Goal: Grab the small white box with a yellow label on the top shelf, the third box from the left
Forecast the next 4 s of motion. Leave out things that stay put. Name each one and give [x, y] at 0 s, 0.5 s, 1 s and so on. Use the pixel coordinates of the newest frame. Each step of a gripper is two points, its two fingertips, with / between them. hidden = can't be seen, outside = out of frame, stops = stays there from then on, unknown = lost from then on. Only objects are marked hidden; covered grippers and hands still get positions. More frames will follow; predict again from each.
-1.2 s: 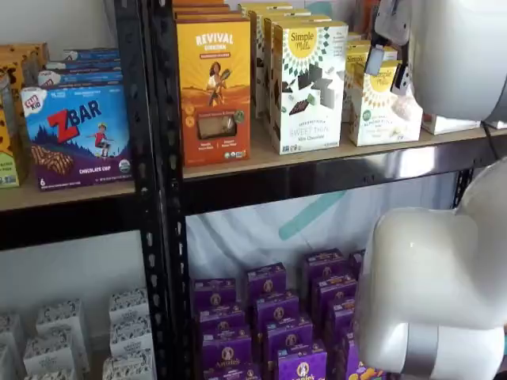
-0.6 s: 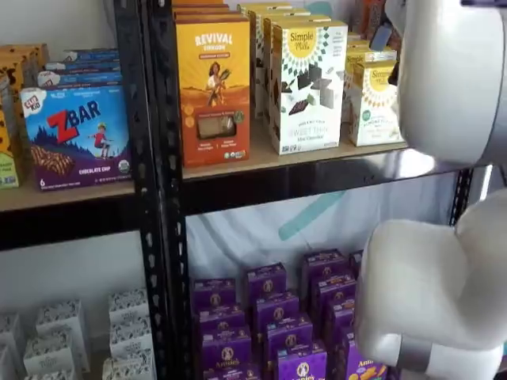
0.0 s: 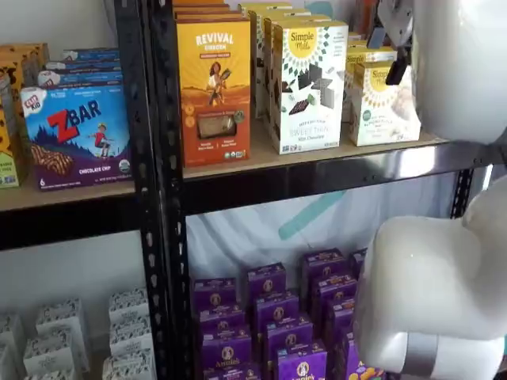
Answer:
small white and yellow box: [387, 104] [387, 104] [387, 104] [387, 104] [388, 104] [389, 104] [390, 104] [393, 102] [397, 99]
robot gripper: [372, 47]/[391, 84] [372, 62]/[393, 92] [375, 69]/[395, 96] [379, 76]/[397, 101] [383, 84]/[397, 104] [385, 90]/[394, 106] [385, 91]/[393, 105] [389, 89]/[397, 103] [394, 87]/[402, 101]

